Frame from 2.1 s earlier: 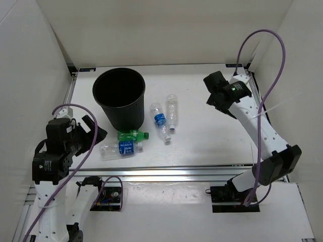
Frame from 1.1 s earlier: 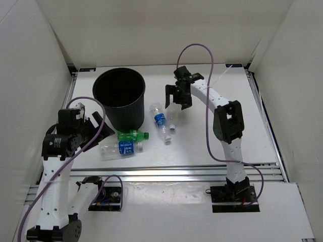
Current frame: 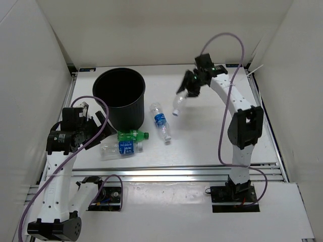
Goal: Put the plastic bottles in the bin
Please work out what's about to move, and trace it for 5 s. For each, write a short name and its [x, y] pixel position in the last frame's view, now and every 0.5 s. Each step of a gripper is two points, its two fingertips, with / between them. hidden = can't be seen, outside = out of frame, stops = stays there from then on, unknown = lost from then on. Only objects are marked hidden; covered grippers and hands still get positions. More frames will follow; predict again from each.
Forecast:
clear unlabeled bottle: [181, 99] [116, 74] hidden hidden hidden hidden hidden hidden hidden hidden hidden
slim blue-label bottle: [160, 122] [160, 122] [160, 122] [160, 122] [160, 122] [168, 108] [148, 79] [123, 64] hidden hidden hidden
wide blue-label bottle: [121, 149] [121, 149] [121, 149] [121, 149] [121, 149] [121, 149] [121, 149] [121, 149] [121, 149] [121, 150] [109, 137]
robot's left gripper: [100, 141]/[116, 131] [103, 149]/[119, 140] [101, 148]/[117, 138] [108, 150]/[121, 140] [109, 150]/[123, 141] [109, 154]/[125, 146] [108, 154]/[123, 145] [104, 159]/[119, 149] [108, 159]/[118, 143] [110, 159]/[114, 142] [107, 154]/[111, 141]
robot's right gripper: [177, 94]/[184, 97] [105, 63]/[121, 60] [179, 27]/[198, 32] [171, 94]/[183, 97] [156, 108]/[168, 111] [160, 116]/[168, 118] [147, 41]/[156, 39] [112, 77]/[128, 69] [177, 33]/[198, 24] [154, 70]/[174, 60] [160, 76]/[180, 65]

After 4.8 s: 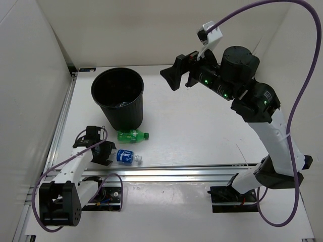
wide blue-label bottle: [120, 156] [95, 114] [112, 103] [124, 96] [124, 96] [124, 96] [124, 96] [124, 95] stops
green bottle: [133, 136] [133, 136] [133, 136] [133, 136] [133, 136] [133, 136] [133, 136] [133, 136] [135, 143] [120, 122] [111, 95]
robot's left gripper: [111, 161]/[115, 149] [82, 116]/[85, 102] [80, 75]/[93, 58] [92, 126]/[104, 118] [116, 151]/[116, 135] [119, 150]/[117, 135] [122, 147]/[122, 133] [127, 141]/[129, 127] [129, 143]/[132, 132] [118, 136]/[119, 126] [93, 67]/[105, 53]
robot's right gripper: [161, 71]/[181, 61] [161, 81]/[181, 71] [161, 84]/[180, 74] [174, 84]/[194, 77] [169, 88]/[188, 81] [171, 92]/[190, 85] [173, 95]/[192, 88] [174, 97]/[193, 89] [175, 97]/[194, 89] [172, 102]/[190, 95] [169, 97]/[187, 91]

